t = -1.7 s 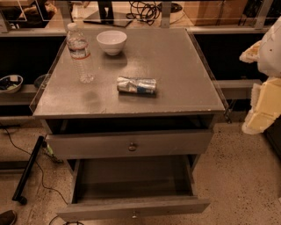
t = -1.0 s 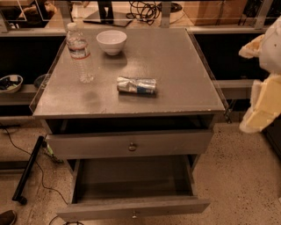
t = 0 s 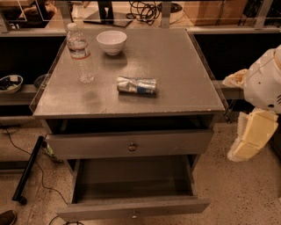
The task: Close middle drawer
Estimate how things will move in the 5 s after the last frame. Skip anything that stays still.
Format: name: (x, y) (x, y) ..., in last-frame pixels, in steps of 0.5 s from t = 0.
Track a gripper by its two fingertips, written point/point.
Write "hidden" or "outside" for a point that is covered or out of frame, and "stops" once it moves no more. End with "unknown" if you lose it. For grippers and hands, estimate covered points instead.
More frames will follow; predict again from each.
robot gripper with yellow fingers: (224, 82)/(230, 157) (221, 99)/(225, 139) (218, 115)/(220, 120) (217, 111)/(218, 116) (207, 117)/(208, 122) (196, 128)/(197, 132) (191, 136)/(192, 140) (187, 148)/(188, 153) (185, 170)/(185, 174) (183, 191)/(183, 196) (182, 199)/(183, 204)

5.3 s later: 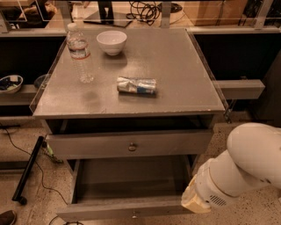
robot gripper with yellow fingers: (182, 200)/(183, 204) (179, 209)/(180, 212) (177, 219)/(177, 220) (175, 223)/(175, 223) (174, 223)/(174, 223) (170, 223)/(170, 223) (164, 223)/(164, 223) (165, 223)/(165, 223) (166, 223)/(167, 223) (164, 223)/(164, 223) (156, 220)/(157, 223)

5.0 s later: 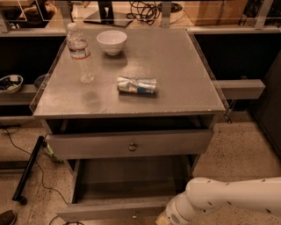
gray wooden drawer with knob: (133, 185) (133, 185) (133, 185) (133, 185) (133, 185) (133, 184) (133, 184) (133, 183) (133, 181) (133, 179) (133, 177)
robot gripper with yellow fingers: (156, 220)/(157, 223) (155, 216)/(155, 219) (156, 217)/(157, 220) (156, 217)/(157, 220) (154, 215)/(155, 218) (155, 217)/(156, 220) (156, 217)/(156, 220) (150, 211)/(150, 214) (148, 208)/(149, 211) (147, 205)/(147, 209) (145, 203)/(146, 206)

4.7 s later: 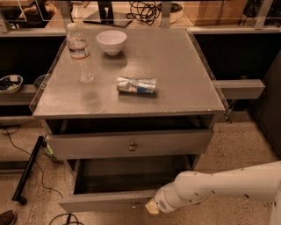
gray wooden drawer with knob: (133, 178) (133, 176) (133, 175) (133, 174) (133, 173) (133, 172) (133, 172) stops
robot gripper with yellow fingers: (146, 204)/(146, 207) (145, 203)/(145, 206) (144, 201)/(144, 204) (143, 199)/(143, 202) (142, 198)/(143, 201) (142, 198)/(143, 201) (142, 197)/(142, 200) (141, 196)/(141, 199) stops

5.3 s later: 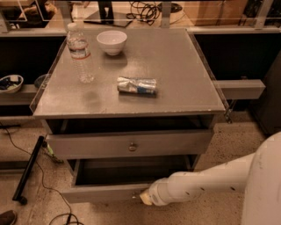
gray wooden drawer with knob: (133, 170) (133, 169) (133, 169) (133, 168) (132, 165) (132, 163) (132, 162) (132, 160) (132, 157) (132, 155) (132, 153)
robot gripper with yellow fingers: (140, 195)/(140, 198) (140, 194)/(140, 197) (139, 193)/(140, 196) (139, 191)/(139, 194) (138, 187)/(138, 190) (136, 184)/(137, 187) (136, 184)/(136, 187) (136, 180)/(136, 183) (136, 178)/(136, 181) (136, 175)/(136, 178) (136, 172)/(137, 175)

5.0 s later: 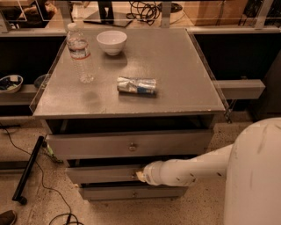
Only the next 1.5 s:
robot gripper with yellow fingers: (136, 172)/(137, 175) (144, 177)/(145, 180) (152, 186)/(153, 189) (156, 192)/(157, 195)

